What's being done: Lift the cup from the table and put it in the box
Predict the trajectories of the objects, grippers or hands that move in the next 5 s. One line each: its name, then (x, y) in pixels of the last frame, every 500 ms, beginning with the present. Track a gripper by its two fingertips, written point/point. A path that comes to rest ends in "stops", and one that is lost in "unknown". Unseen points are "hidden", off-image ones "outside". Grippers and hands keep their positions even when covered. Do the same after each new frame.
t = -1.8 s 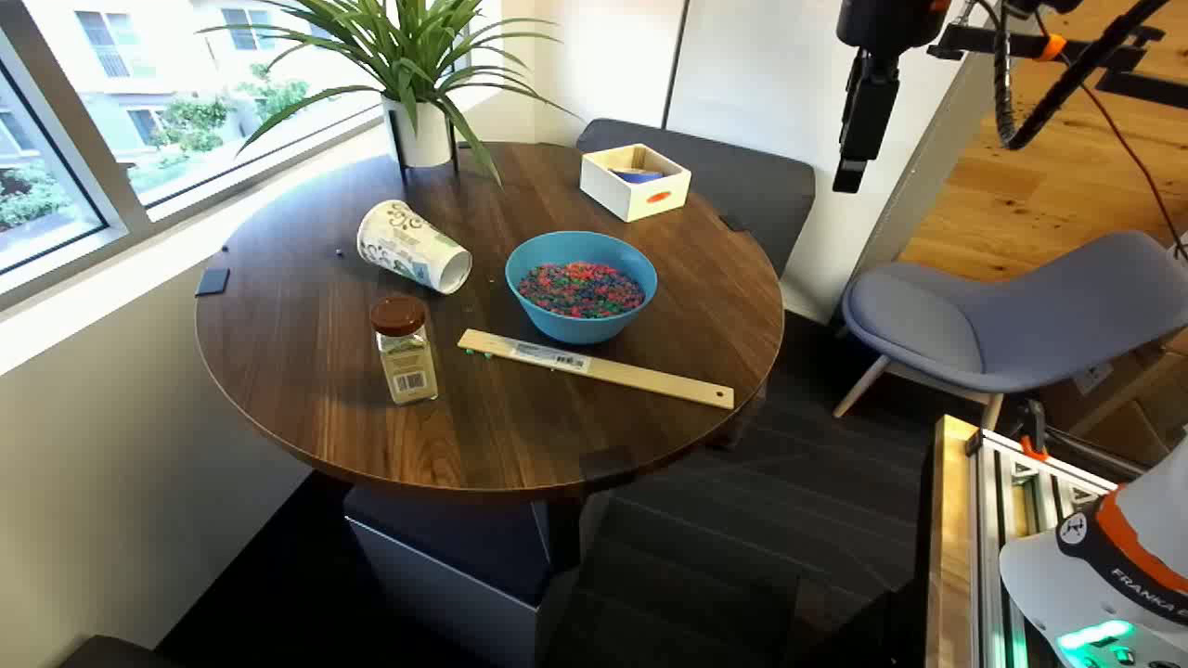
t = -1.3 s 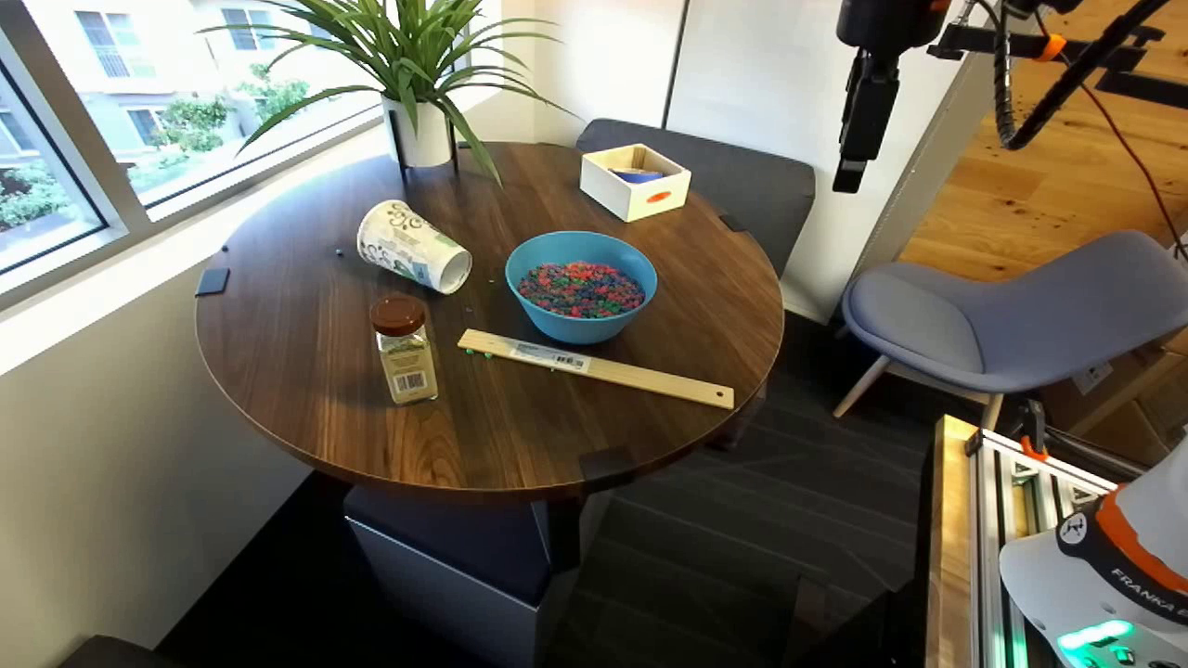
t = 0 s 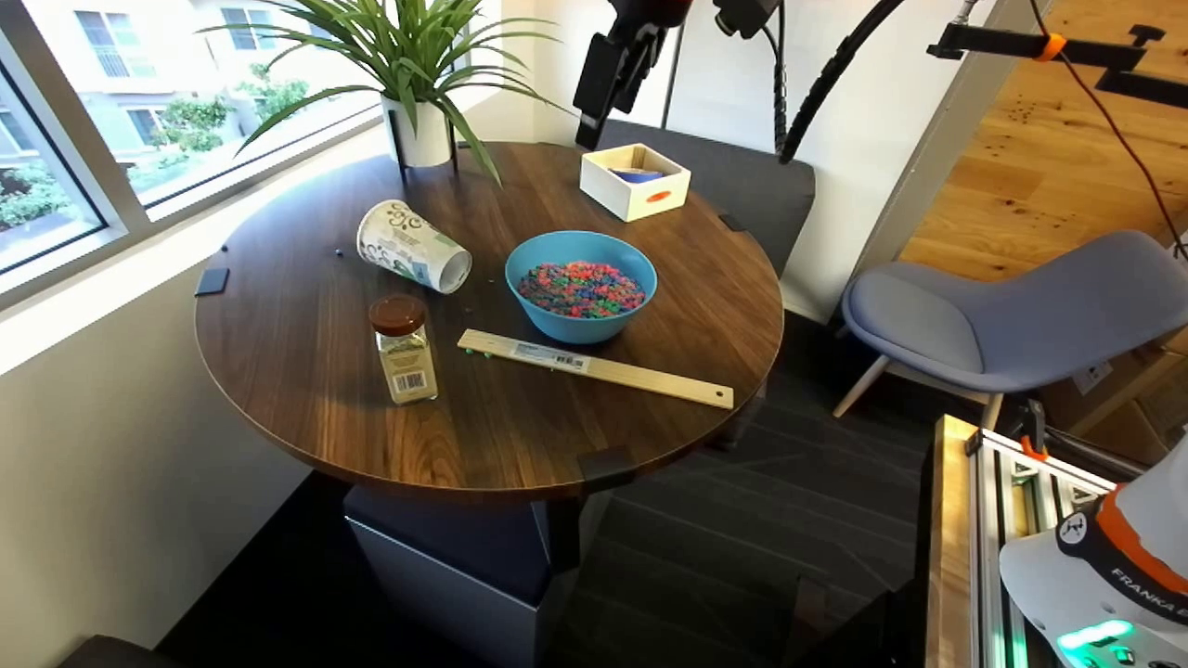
patterned white paper cup: (412, 245) (412, 245) (412, 245) (412, 245) (412, 245) (412, 245) (412, 245) (412, 245) (412, 245) (430, 250) (455, 258)
gripper: (620, 109)/(588, 144) (574, 104)/(533, 137) (511, 131)/(458, 158) (473, 134)/(419, 162) (451, 141)/(383, 157) (434, 167)/(366, 185) (451, 174)/(383, 195) (449, 180)/(380, 198) (442, 175)/(373, 191) (443, 193)/(376, 212) (471, 215)/(427, 234)

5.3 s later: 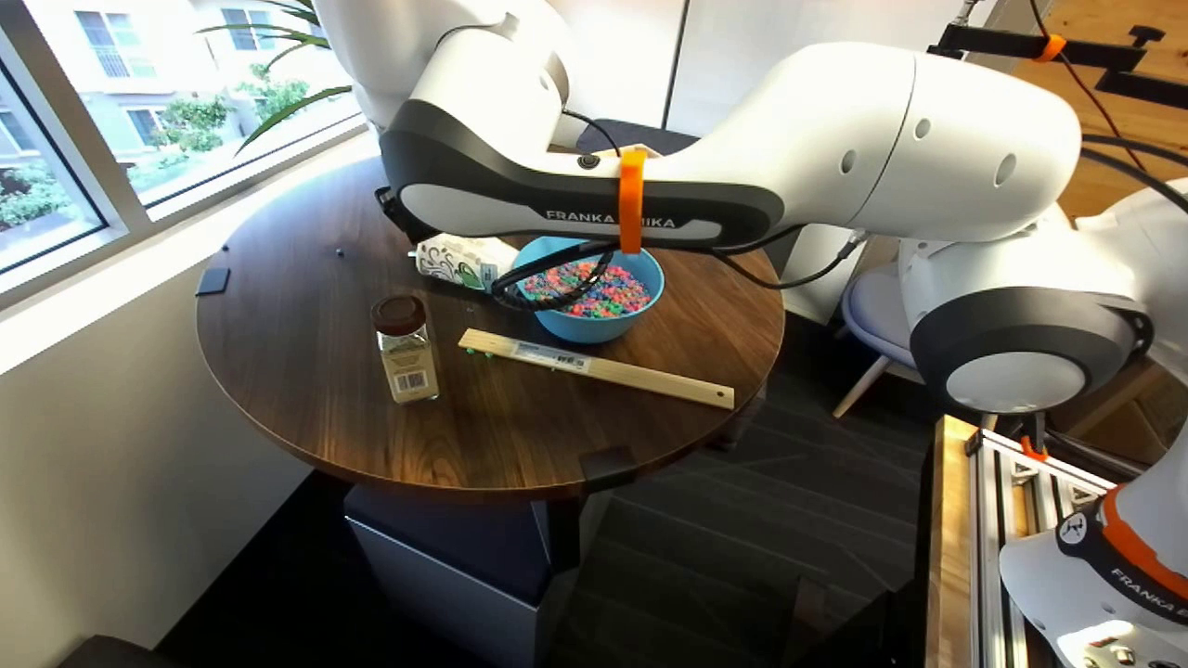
patterned white paper cup: (468, 262) (461, 252) (444, 212) (342, 107) (255, 55) (230, 66) (228, 49) (235, 51) (254, 72) (266, 69) (266, 35)
gripper: (465, 214)/(440, 224) (453, 202)/(447, 204) (441, 159)/(436, 161) (344, 39)/(337, 39) outside (242, 9)/(233, 5) (237, 3)/outside outside (286, 27)/(279, 24) (299, 41)/(292, 38) outside

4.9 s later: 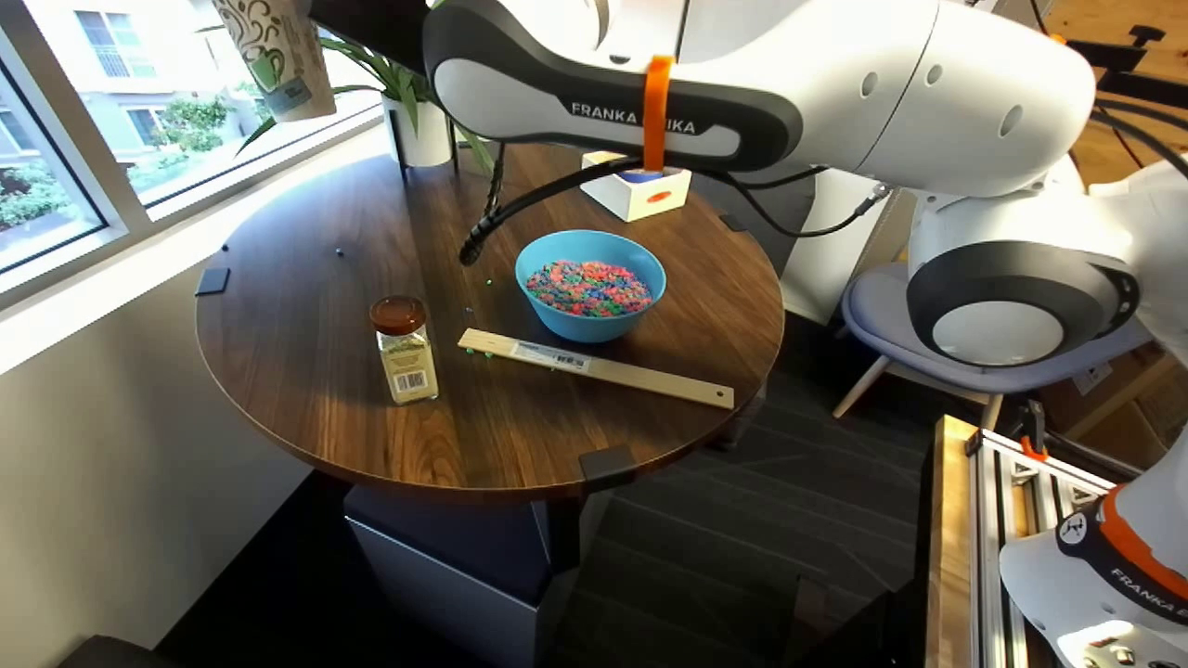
patterned white paper cup: (271, 41) (239, 3) (312, 50) (324, 40) (330, 10) (330, 4) (330, 2) (363, 17) (400, 30) (440, 30) (475, 30)

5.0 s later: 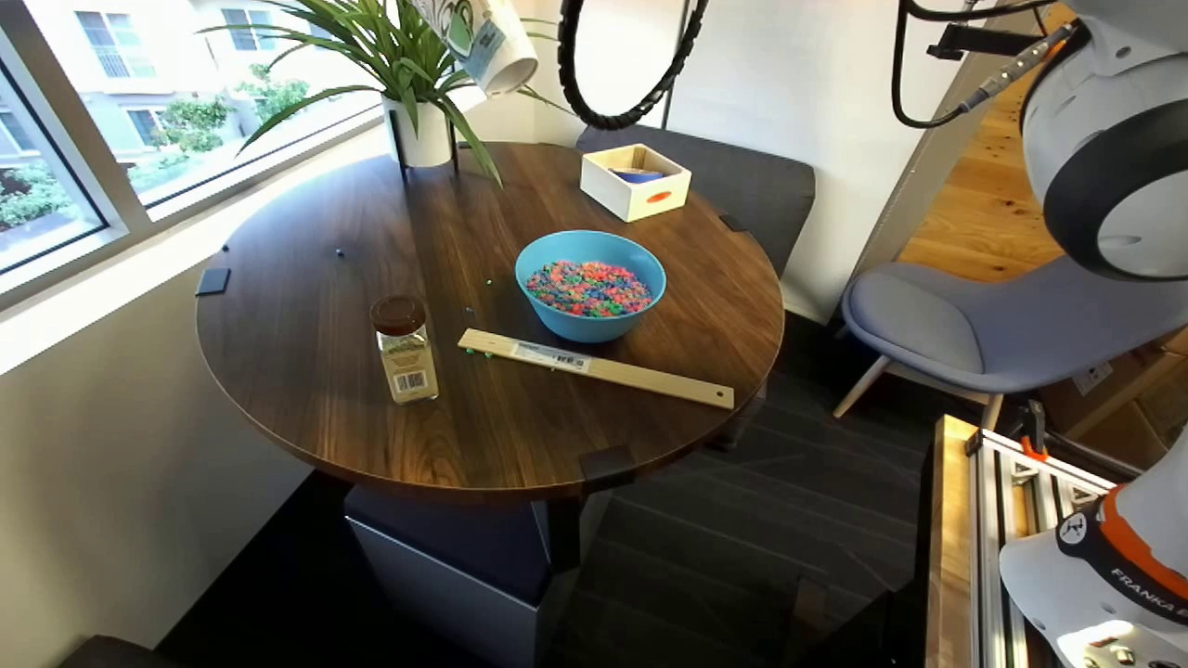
patterned white paper cup: (475, 30) (497, 7) (551, 32) (575, 31) (554, 32) (576, 49) (599, 66) (618, 82) (624, 93) (627, 106) (630, 119)
gripper: outside outside outside outside outside outside (600, 55)/(595, 55) (608, 54)/(603, 54) (629, 66)/(625, 66) (635, 82)/(631, 82) (623, 95)/(620, 95)

